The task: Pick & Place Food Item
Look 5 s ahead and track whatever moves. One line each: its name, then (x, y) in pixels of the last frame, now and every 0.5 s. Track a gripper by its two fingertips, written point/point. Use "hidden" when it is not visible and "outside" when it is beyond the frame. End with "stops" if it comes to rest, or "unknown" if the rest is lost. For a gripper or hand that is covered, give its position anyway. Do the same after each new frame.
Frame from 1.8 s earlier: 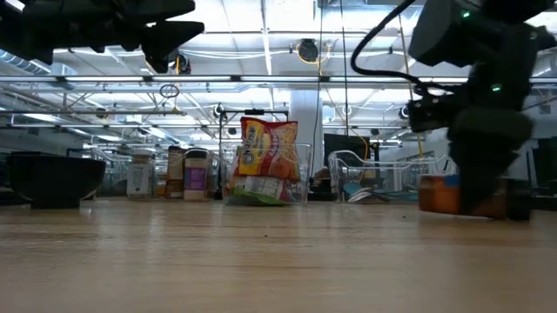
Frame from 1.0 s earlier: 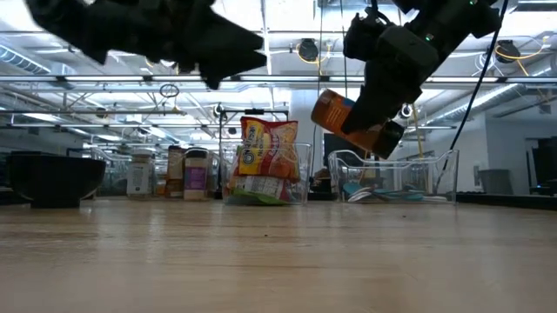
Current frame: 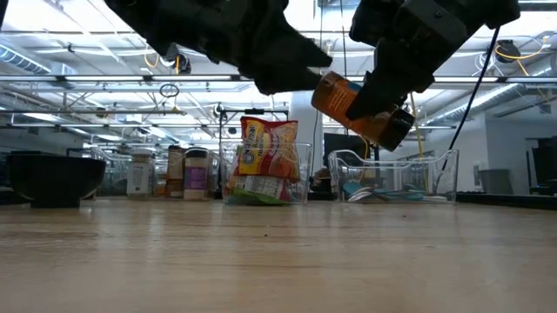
orange spice bottle with black cap: (362, 110) (358, 104) (356, 103) (359, 102) (346, 75) (285, 9) hidden hidden hidden hidden hidden
robot's left gripper: (328, 85)/(329, 63) (325, 92)/(329, 74) (326, 90)/(327, 74) (327, 87)/(327, 76) (321, 64)/(320, 52) (269, 5)/outside outside outside outside outside (312, 4)/outside
robot's right gripper: (348, 111)/(346, 120) (344, 101)/(341, 111) (343, 100)/(340, 110) (347, 100)/(342, 110) (357, 53)/(350, 71) (370, 30)/(365, 49) outside/(352, 16) outside outside outside outside

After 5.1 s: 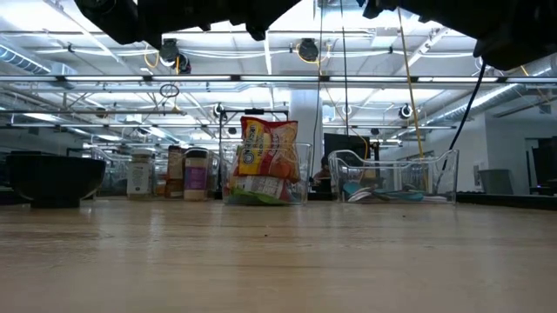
orange spice bottle with black cap: hidden hidden hidden hidden (310, 2) (307, 14) (305, 27) (304, 29) (304, 31) (301, 33) (281, 26)
robot's left gripper: (311, 5)/outside (309, 37)/(310, 20) (317, 41)/(318, 18) (321, 24)/(319, 2) (320, 25)/(320, 9) outside outside (316, 18)/outside (317, 19)/(318, 1) (316, 17)/(315, 4) (295, 12)/outside
robot's right gripper: outside outside outside outside outside/(307, 7) (301, 13)/(302, 28) (299, 28)/(299, 42) (299, 29)/(299, 43) (298, 31)/(299, 44) (298, 31)/(299, 45) (299, 22)/(301, 45)

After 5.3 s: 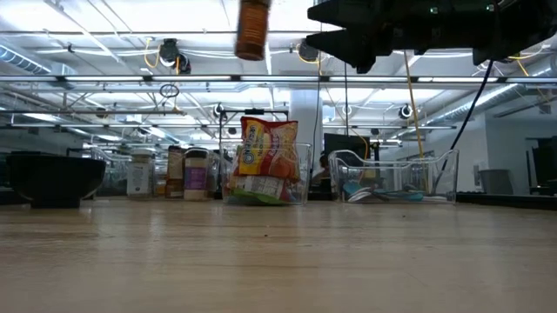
orange spice bottle with black cap: (254, 17) (199, 26) (172, 88) (167, 125) (169, 143) (169, 161) (168, 172) stops
robot's left gripper: (268, 0)/outside (206, 4)/outside (174, 73)/(185, 71) (161, 105)/(176, 104) (164, 122)/(180, 122) (164, 142)/(180, 143) (164, 154)/(181, 155) (163, 156)/(183, 157) (164, 145)/(186, 148) (188, 93)/(199, 85) (151, 43)/(155, 30)
robot's right gripper: (308, 15)/(308, 40) (313, 21)/(312, 45) (312, 22)/(312, 46) (312, 23)/(312, 46) (312, 23)/(312, 46) (312, 24)/(312, 47) (312, 24)/(312, 47) (312, 24)/(312, 47) (312, 25)/(312, 48) (312, 27)/(312, 49) (313, 34)/(312, 54)

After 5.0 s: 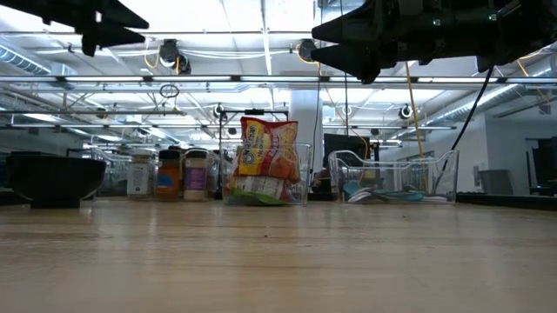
robot's left gripper: (151, 43)/(155, 30) (130, 18)/(125, 2) (142, 51)/(138, 37) (149, 86)/(145, 74) (149, 95)/(146, 84) stops
robot's right gripper: (313, 34)/(312, 54) (312, 34)/(312, 54) (312, 39)/(312, 59) (313, 40)/(312, 58) (323, 24)/(321, 41) (399, 29)/(388, 46) (422, 40)/(408, 57) (420, 79)/(412, 88) (422, 82)/(415, 89) (432, 66)/(424, 73) (434, 75)/(425, 81)

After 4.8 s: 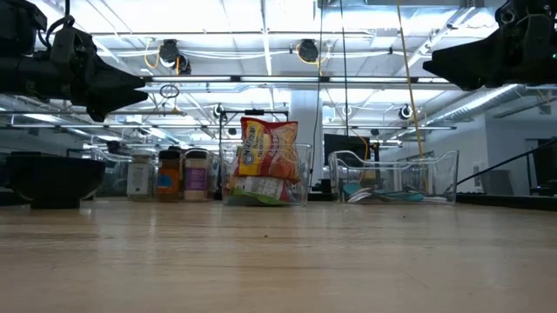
robot's right gripper: (434, 68)/(425, 75) (434, 76)/(425, 81) (434, 85)/(426, 89) (431, 91)/(429, 91) stops

